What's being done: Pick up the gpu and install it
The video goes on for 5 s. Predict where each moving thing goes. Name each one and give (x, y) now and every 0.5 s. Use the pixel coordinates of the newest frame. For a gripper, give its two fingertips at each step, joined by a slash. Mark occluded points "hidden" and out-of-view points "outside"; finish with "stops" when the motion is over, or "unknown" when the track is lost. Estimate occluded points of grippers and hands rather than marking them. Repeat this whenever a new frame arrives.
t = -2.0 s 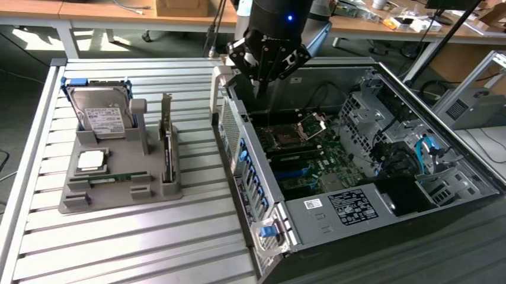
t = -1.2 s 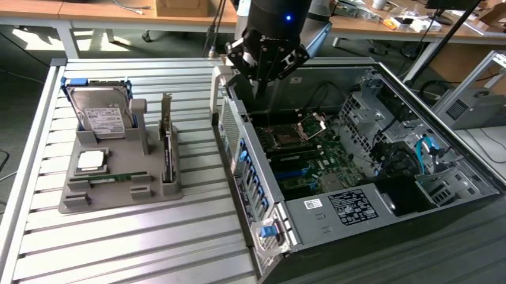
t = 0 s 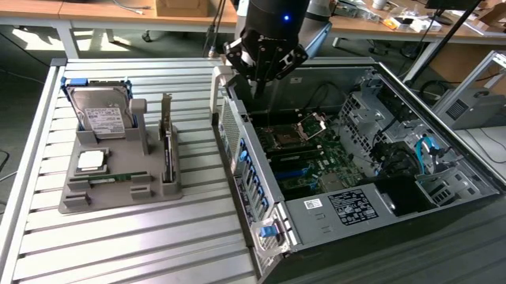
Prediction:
gripper: (257, 95)/(256, 95) (256, 95)/(255, 95) (255, 95)/(254, 95) (253, 95)/(253, 95) (252, 95)/(252, 95) (250, 95)/(250, 95) (249, 96)/(249, 96) (247, 96)/(247, 96) (246, 96)/(245, 96) stops

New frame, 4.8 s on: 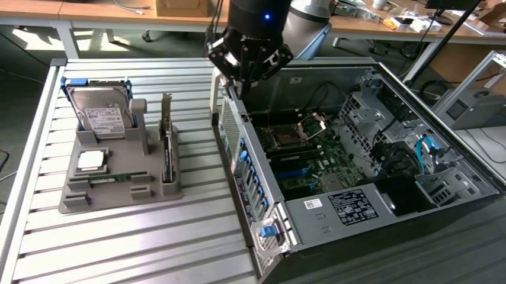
gripper: (243, 96)/(242, 96) (242, 96)/(241, 96) (240, 96)/(240, 96) (239, 96)/(239, 96) (238, 96)/(238, 96) (237, 96)/(236, 96) (236, 96)/(235, 96) (234, 96)/(234, 96) (233, 96)/(232, 96) stops

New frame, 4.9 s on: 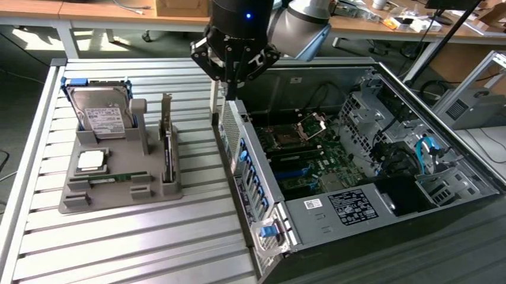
gripper: (230, 97)/(230, 97) (228, 97)/(228, 97) (227, 97)/(227, 97) (225, 97)/(225, 97) (223, 97)/(223, 97) (222, 97)/(221, 97) (220, 97)/(219, 97) (218, 97)/(218, 97) (216, 97)/(215, 97) (214, 98)/(214, 98) (212, 98)/(211, 98)

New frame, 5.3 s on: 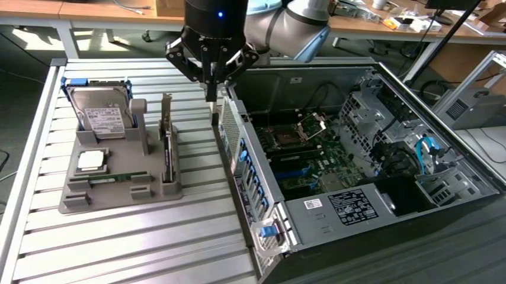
gripper: (210, 98)/(210, 98) (208, 98)/(208, 98) (206, 98)/(206, 98) (203, 98)/(202, 98) (201, 98)/(200, 98) (199, 99)/(198, 99) (197, 99)/(197, 99) (196, 99)/(196, 99) (195, 99)/(194, 99) stops

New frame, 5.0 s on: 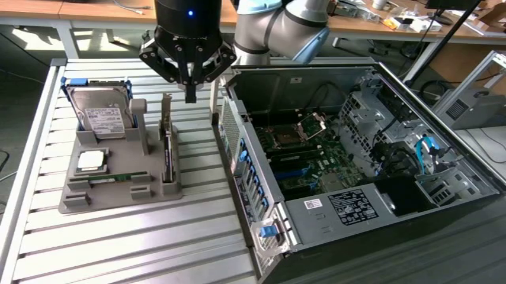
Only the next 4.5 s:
gripper: (191, 99)/(191, 99) (189, 99)/(189, 99) (187, 99)/(187, 99) (185, 99)/(184, 99) (183, 100)/(182, 100) (180, 100)/(180, 100) (176, 100)/(176, 100) stops

